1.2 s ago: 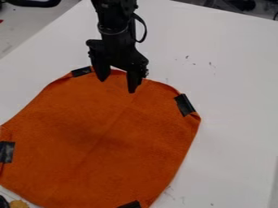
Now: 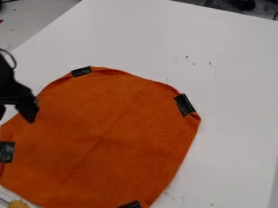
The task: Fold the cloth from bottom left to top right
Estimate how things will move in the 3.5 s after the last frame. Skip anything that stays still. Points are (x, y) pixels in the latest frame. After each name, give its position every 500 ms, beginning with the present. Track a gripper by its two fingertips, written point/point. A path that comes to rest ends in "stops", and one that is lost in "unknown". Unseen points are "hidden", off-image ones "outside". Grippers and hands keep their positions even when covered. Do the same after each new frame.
orange cloth: (98, 142) (98, 142) (99, 141) (100, 141) (101, 140) (113, 138) (125, 133) (129, 132)
black gripper: (0, 120)/(32, 122) outside outside outside (17, 135)/(21, 137) (72, 137)/(77, 139) (92, 128)/(102, 131) (108, 116)/(133, 123)

